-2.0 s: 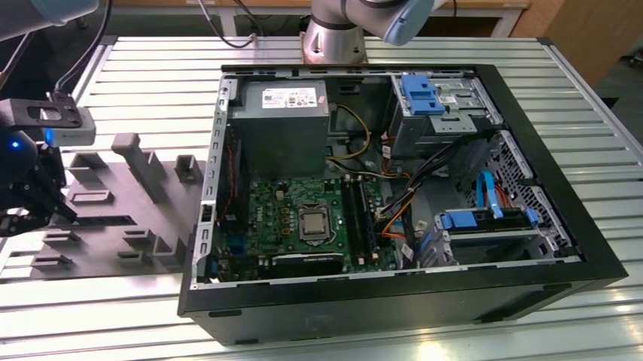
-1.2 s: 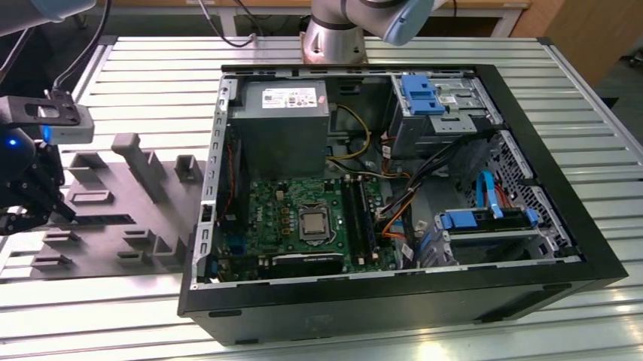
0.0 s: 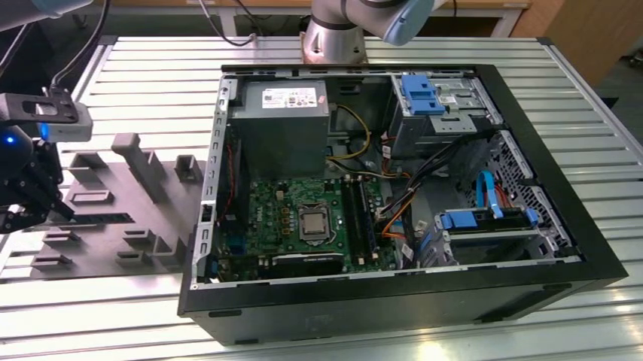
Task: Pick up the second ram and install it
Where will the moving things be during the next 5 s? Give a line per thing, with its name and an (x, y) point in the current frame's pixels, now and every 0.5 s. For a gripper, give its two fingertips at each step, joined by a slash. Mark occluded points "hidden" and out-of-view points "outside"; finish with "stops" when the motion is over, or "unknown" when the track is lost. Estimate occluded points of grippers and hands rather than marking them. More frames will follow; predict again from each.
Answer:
gripper: (66, 223)/(66, 224) (65, 223)/(65, 224) (64, 222)/(64, 223) (63, 221)/(62, 222) (61, 220)/(61, 221) (60, 219)/(60, 220) (60, 218)/(59, 219) (59, 218)/(59, 219) stops

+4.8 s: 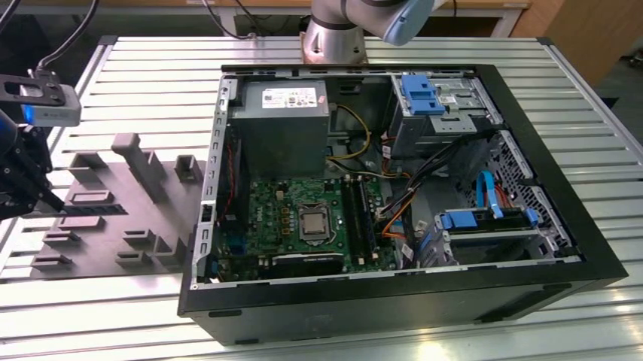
RAM stick: (72, 211) (71, 209) (70, 208) (68, 207) (68, 206) (67, 205) (65, 204) (64, 202) stops
gripper: (55, 215)/(55, 216) (54, 214)/(54, 215) (53, 213)/(52, 214) (51, 212)/(51, 213) (50, 211)/(50, 212) (49, 210)/(48, 211) (47, 209)/(47, 210) (46, 207)/(46, 208) (45, 206)/(44, 207) stops

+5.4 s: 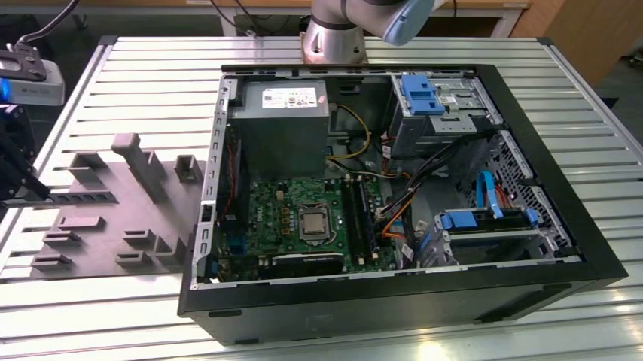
RAM stick: (59, 199) (58, 198) (57, 197) (56, 196) (55, 195) (54, 193) (53, 192) (52, 191) (51, 190) stops
gripper: (41, 203)/(40, 204) (39, 202)/(39, 203) (38, 201)/(38, 202) (37, 200)/(36, 201) (36, 199)/(35, 200) (34, 198)/(34, 199) (33, 197)/(32, 198) (32, 196)/(31, 197) (30, 195)/(30, 196) stops

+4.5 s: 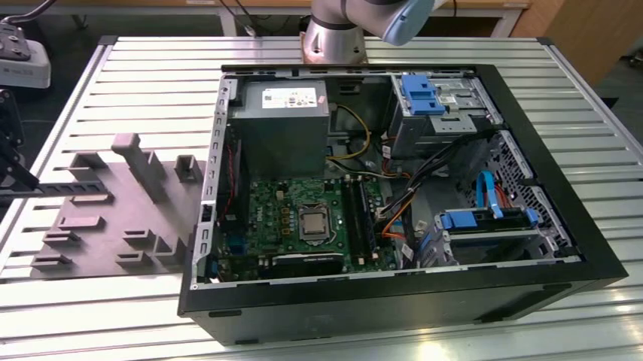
RAM stick: (49, 189) (48, 187) (47, 186) (46, 185) (45, 184) (44, 184) (42, 183) (41, 182) (40, 180) stops
gripper: (29, 194)/(28, 195) (27, 193)/(27, 194) (26, 192)/(25, 193) (25, 191)/(24, 192) (23, 190)/(23, 191) (22, 189)/(21, 190) (21, 188)/(20, 189) (20, 187)/(19, 188) (18, 186)/(18, 187) stops

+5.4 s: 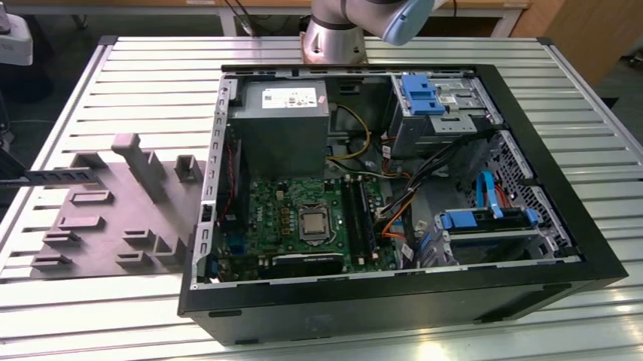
RAM stick: (36, 178) (35, 176) (34, 175) (32, 174) (31, 172) (30, 171) (28, 170) (27, 169) (25, 167) stops
gripper: (14, 183)/(13, 184) (12, 181)/(12, 182) (11, 180)/(10, 181) (9, 179)/(8, 180) (7, 177)/(7, 178) (6, 176)/(5, 177) (4, 175)/(4, 176) (3, 174)/(2, 175) (1, 172)/outside stops

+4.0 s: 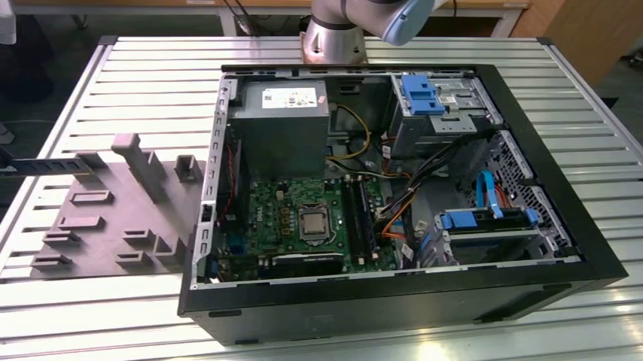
RAM stick: (25, 167) (24, 166) (22, 165) (21, 164) (19, 163) (18, 162) (16, 161) (15, 160) (13, 159) stops
gripper: (1, 172)/outside outside outside outside outside outside outside outside outside stops

